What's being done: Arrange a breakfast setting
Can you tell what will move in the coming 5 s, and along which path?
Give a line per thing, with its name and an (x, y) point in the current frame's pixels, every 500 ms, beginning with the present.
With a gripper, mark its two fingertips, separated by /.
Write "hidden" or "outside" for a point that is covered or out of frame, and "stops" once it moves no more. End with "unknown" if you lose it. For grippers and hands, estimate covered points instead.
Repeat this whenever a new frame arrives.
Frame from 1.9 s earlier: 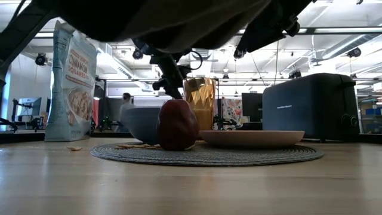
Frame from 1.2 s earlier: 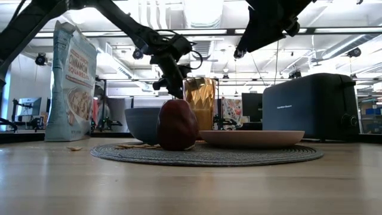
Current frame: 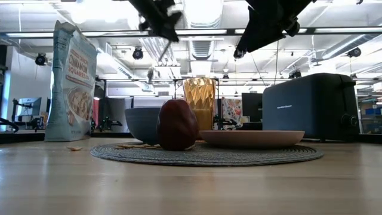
metal spoon: (160, 59) (137, 43) (125, 61) (113, 79) (101, 97) (103, 109) (104, 120) (105, 132) (107, 142) stops
robot's left gripper: (176, 43)/(177, 43) (164, 22)/(163, 22) (135, 24)/(132, 23) (98, 79)/(93, 80) (103, 101)/(97, 102) (102, 117)/(96, 119) (101, 136)/(95, 137) (105, 134)/(96, 136) (106, 134)/(97, 136) (118, 105)/(99, 109) (103, 5)/(91, 1)

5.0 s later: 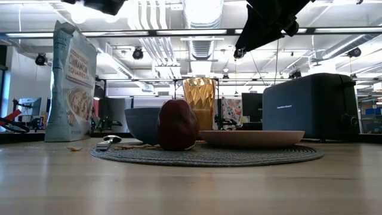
robot's left gripper: (103, 5)/(91, 1) (80, 1)/outside outside (71, 20)/(57, 18) (51, 27)/(36, 25) (47, 6)/(32, 3) stops
robot's right gripper: (239, 50)/(247, 52) (239, 50)/(247, 52) (239, 50)/(247, 52) (239, 50)/(247, 52) (239, 50)/(247, 52) (239, 50)/(247, 52) (244, 61)/(252, 63) (286, 80)/(293, 83) (305, 102)/(303, 95) (308, 106)/(305, 98) (308, 108)/(305, 99)

